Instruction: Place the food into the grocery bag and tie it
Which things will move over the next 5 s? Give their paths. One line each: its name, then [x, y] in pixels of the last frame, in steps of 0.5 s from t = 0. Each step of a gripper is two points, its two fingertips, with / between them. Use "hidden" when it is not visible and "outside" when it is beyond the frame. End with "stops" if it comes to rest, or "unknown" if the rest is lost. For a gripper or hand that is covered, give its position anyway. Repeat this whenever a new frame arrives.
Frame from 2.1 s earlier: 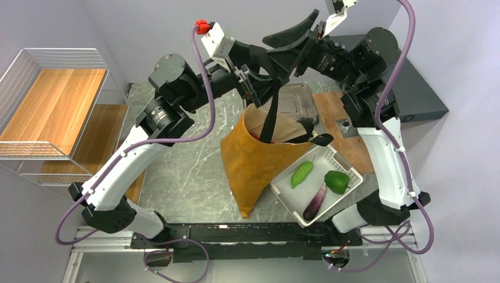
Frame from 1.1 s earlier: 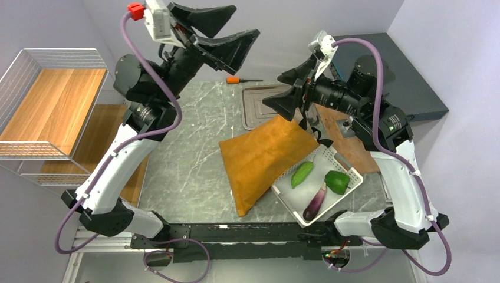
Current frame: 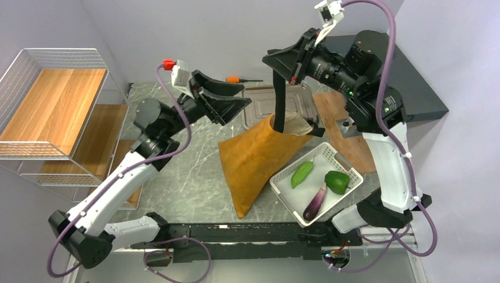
mustard grocery bag with black handles: [260, 154] [258, 152] [258, 152] [257, 151] [255, 150] [253, 152] [243, 159] [231, 158] [231, 144] [232, 142] [231, 140]
robot's left gripper: [243, 86]/[250, 98] [267, 81]/[270, 92] [260, 88]/[261, 103] [252, 87]/[254, 102] [255, 81]/[255, 87] [249, 79]/[249, 79] [220, 78]/[220, 78] [222, 75]/[222, 75] [219, 57]/[219, 57] stops
robot's right gripper: [264, 57]/[264, 57] [239, 60]/[240, 60] [231, 58]/[232, 58] [224, 59]/[224, 59] [218, 59]/[219, 59] [209, 60]/[222, 48] [265, 68]/[288, 68] [286, 105]/[305, 118] [277, 138]/[293, 152] [282, 111]/[290, 129] [274, 108]/[279, 126]

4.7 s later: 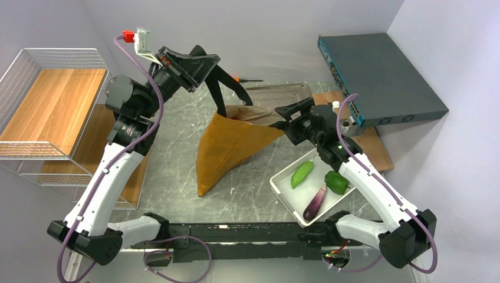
mustard grocery bag with black handles: [232, 141] [231, 140] [231, 140] [231, 140] [233, 132] [237, 119] [231, 132] [224, 143] [228, 141] stops
robot's left gripper: [217, 55]/[217, 55] [217, 55]/[217, 55] [217, 55]/[217, 55] [217, 55]/[217, 55] [215, 55]/[215, 55] [211, 53]/[211, 53] [213, 58]/[213, 58] [209, 63]/[209, 63] [219, 58]/[219, 58] stops
robot's right gripper: [277, 109]/[283, 127] [267, 114]/[272, 132] [274, 110]/[278, 128] [269, 100]/[273, 118] [280, 81]/[282, 98] [263, 50]/[268, 62] [258, 19]/[255, 20] [271, 57]/[284, 70] [278, 128]/[288, 146] [276, 105]/[281, 124] [280, 93]/[281, 112]

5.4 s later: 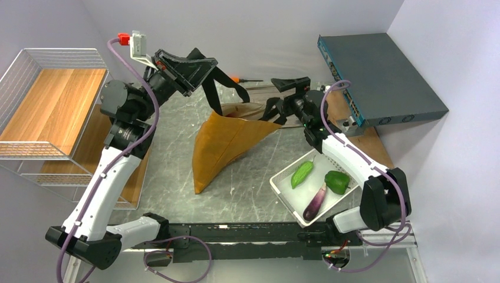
mustard grocery bag with black handles: [230, 136] [230, 122] [230, 114] [232, 128] [229, 138] [227, 140] [226, 137] [233, 134] [249, 132] [253, 131] [247, 129]
robot's left gripper: [214, 59]/[214, 59] [211, 57]/[211, 57] [211, 57]/[211, 57] [216, 55]/[216, 55] [214, 59]/[214, 59] [214, 58]/[214, 58] [215, 59]/[215, 59] [214, 74]/[214, 74] [238, 94]/[238, 94] [261, 87]/[261, 87] [254, 75]/[254, 75]
robot's right gripper: [273, 79]/[274, 97] [269, 41]/[269, 52] [264, 18]/[258, 23] [273, 14]/[268, 15] [292, 76]/[307, 91] [283, 121]/[297, 136] [284, 122]/[284, 122] [273, 78]/[273, 78] [266, 66]/[266, 66] [263, 59]/[263, 59] [256, 65]/[256, 65]

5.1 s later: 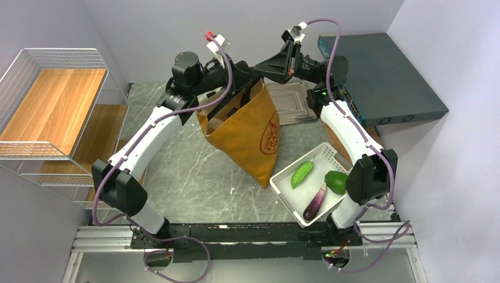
mustard grocery bag with black handles: [245, 128] [244, 132] [245, 135] [250, 134] [239, 138] [254, 133] [247, 138] [244, 138] [245, 132] [248, 129] [249, 129]
robot's left gripper: [254, 77]/[254, 77] [233, 72]/[233, 72] [254, 82]/[254, 82] [258, 95]/[258, 95] [266, 96]/[266, 96] [261, 94]/[261, 94] [268, 89]/[268, 89] [279, 90]/[279, 90] [267, 65]/[267, 65] [267, 58]/[267, 58] [267, 57]/[267, 57]
robot's right gripper: [253, 68]/[253, 68] [248, 74]/[248, 74] [243, 73]/[242, 73] [240, 67]/[240, 67] [238, 67]/[238, 67] [240, 67]/[240, 67] [241, 64]/[241, 64] [241, 65]/[241, 65] [243, 66]/[244, 72] [245, 58]/[247, 68] [249, 65]/[252, 72]

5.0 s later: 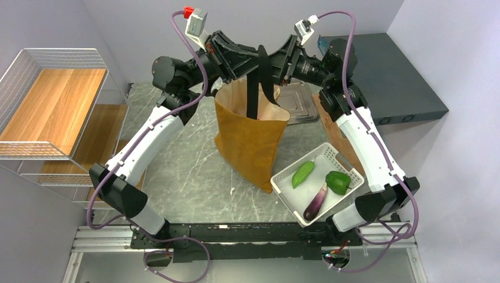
mustard grocery bag with black handles: [249, 129] [249, 128] [252, 131] [255, 138] [256, 139] [253, 140] [245, 142] [242, 142] [238, 135] [243, 124] [240, 119]
robot's left gripper: [267, 57]/[267, 57] [267, 56]/[267, 56] [267, 55]/[267, 55] [271, 53]/[271, 53] [270, 53]/[270, 53] [263, 52]/[263, 52] [244, 55]/[244, 55] [242, 46]/[242, 46] [240, 36]/[240, 36] [236, 31]/[236, 31] [232, 23]/[232, 23]
robot's right gripper: [249, 66]/[253, 72] [254, 63]/[255, 66] [262, 36]/[259, 38] [264, 32]/[262, 35] [283, 60]/[292, 66] [298, 106]/[315, 118] [297, 119]/[311, 133] [296, 131]/[309, 144] [292, 126]/[306, 139] [290, 108]/[303, 118] [281, 117]/[294, 127]

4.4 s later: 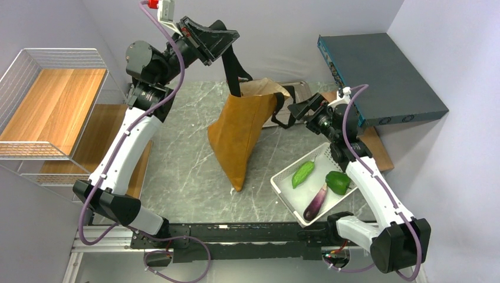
mustard grocery bag with black handles: [243, 124] [240, 119] [239, 117] [238, 115] [234, 124] [236, 127] [238, 130] [240, 134] stops
robot's left gripper: [236, 32]/[236, 32] [232, 24]/[232, 24] [233, 17]/[233, 17] [227, 17]/[227, 17] [224, 44]/[224, 44] [227, 59]/[227, 59] [248, 59]/[248, 59] [247, 46]/[248, 46] [244, 41]/[248, 42] [250, 29]/[264, 33] [235, 40]/[253, 43]
robot's right gripper: [290, 106]/[303, 116] [283, 114]/[297, 124] [277, 122]/[277, 122] [282, 97]/[282, 97] [266, 74]/[266, 74] [244, 61]/[244, 61] [232, 70]/[232, 70] [226, 75]/[226, 75] [232, 67]/[232, 67] [236, 60]/[236, 60] [236, 60]/[236, 60]

